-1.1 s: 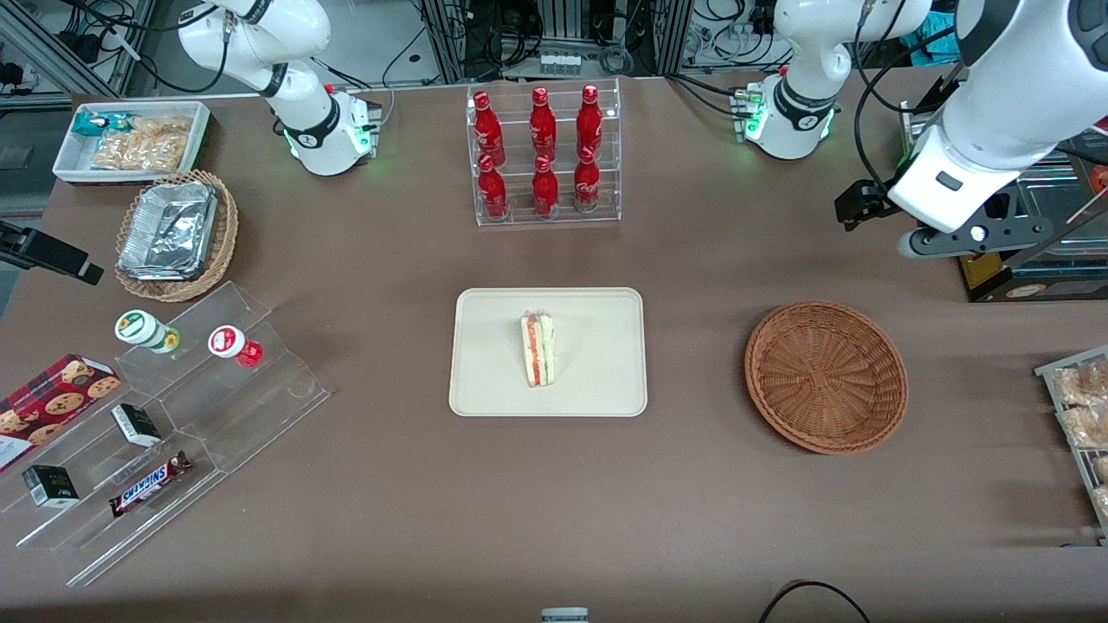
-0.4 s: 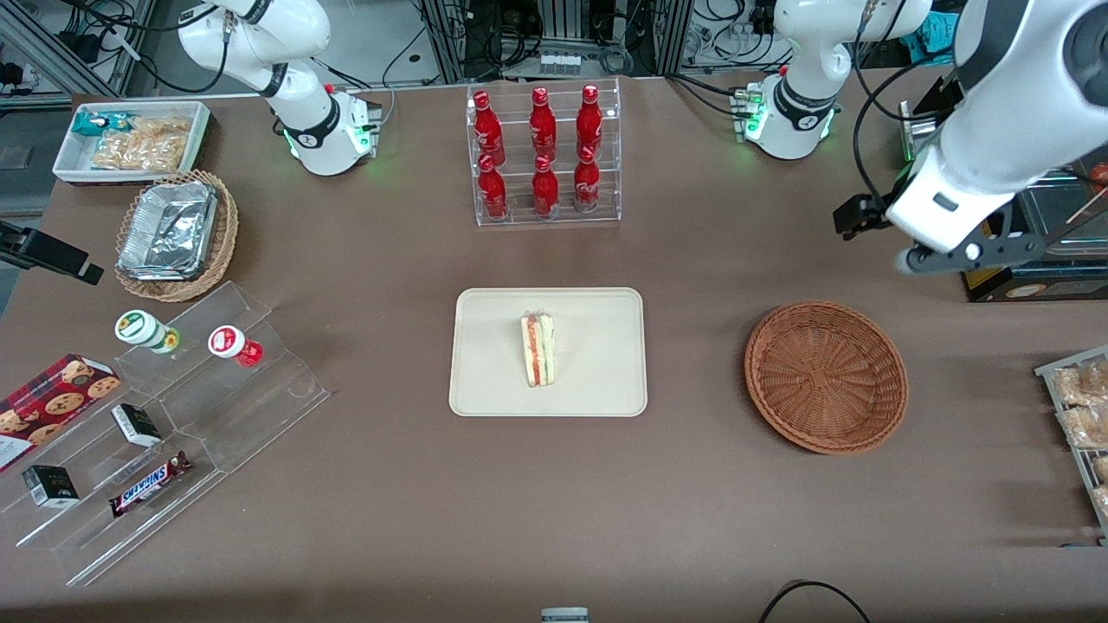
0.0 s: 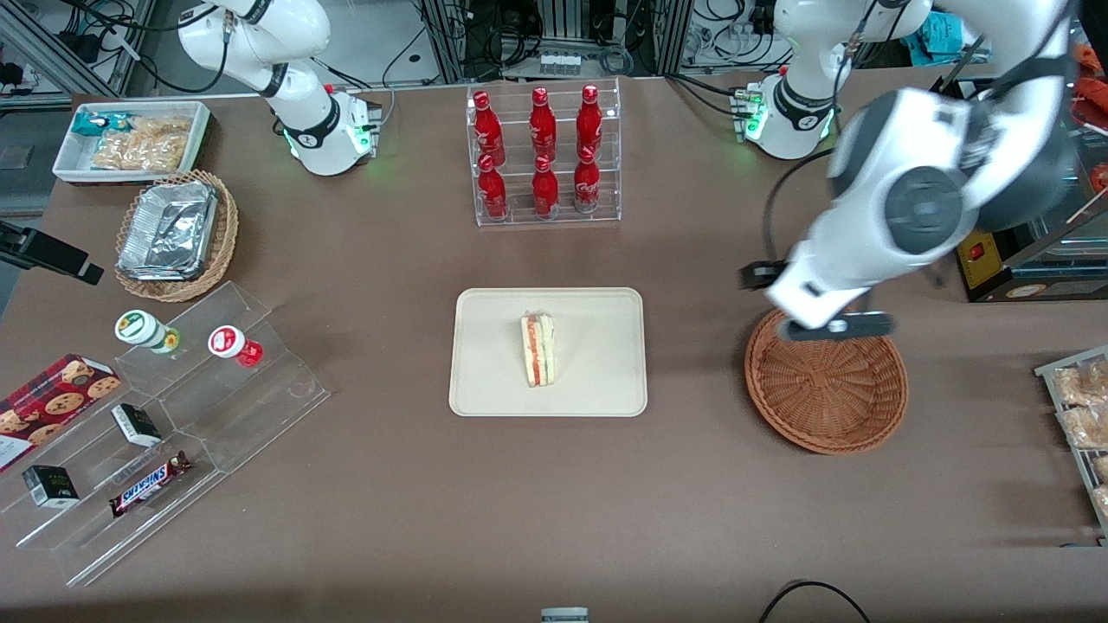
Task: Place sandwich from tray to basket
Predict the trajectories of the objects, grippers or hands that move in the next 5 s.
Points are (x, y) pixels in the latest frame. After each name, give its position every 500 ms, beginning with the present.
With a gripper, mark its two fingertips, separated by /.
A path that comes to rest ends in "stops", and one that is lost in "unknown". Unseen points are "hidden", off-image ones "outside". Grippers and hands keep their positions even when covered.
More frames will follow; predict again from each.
triangular sandwich: (538, 348) (538, 348) (538, 348) (538, 348) (538, 348) (538, 348) hidden hidden hidden (831, 369) (831, 369)
gripper: (755, 284)/(816, 279) (624, 286)/(677, 278) (555, 303)/(604, 290) (515, 326)/(561, 317) (514, 336)/(551, 329) (528, 335)/(542, 332) (580, 360)/(587, 356) (731, 363)/(739, 359) (804, 373)/(811, 369) (823, 358)/(835, 352) (827, 378)/(871, 353)

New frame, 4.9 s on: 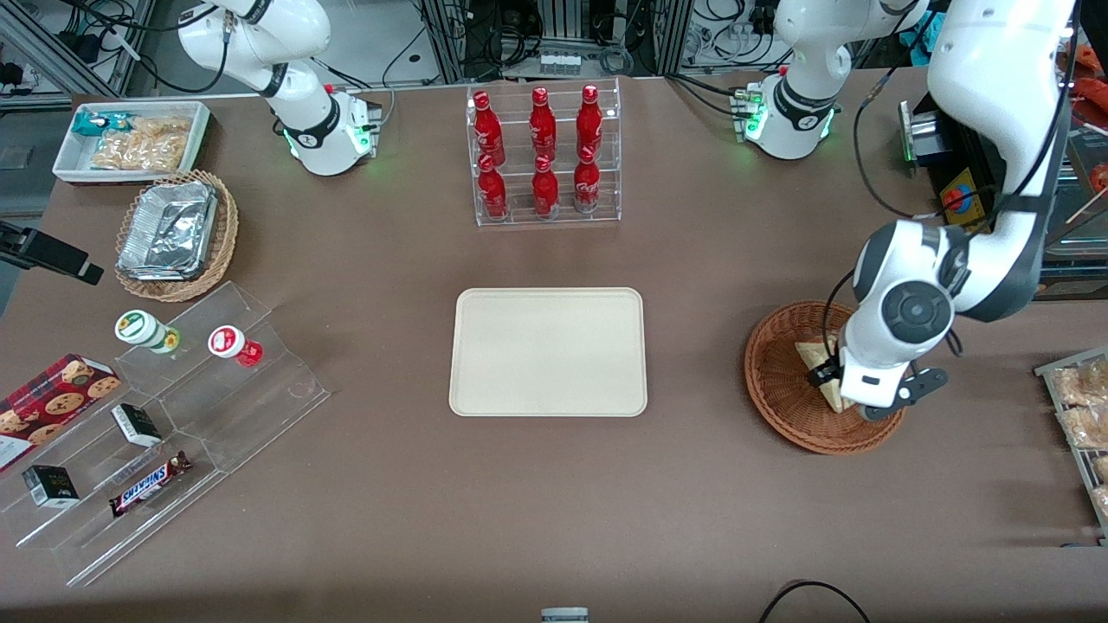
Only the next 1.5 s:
gripper: (823, 376)/(862, 354) (844, 315)/(902, 292) (864, 232)/(936, 227) (856, 222)/(929, 219)

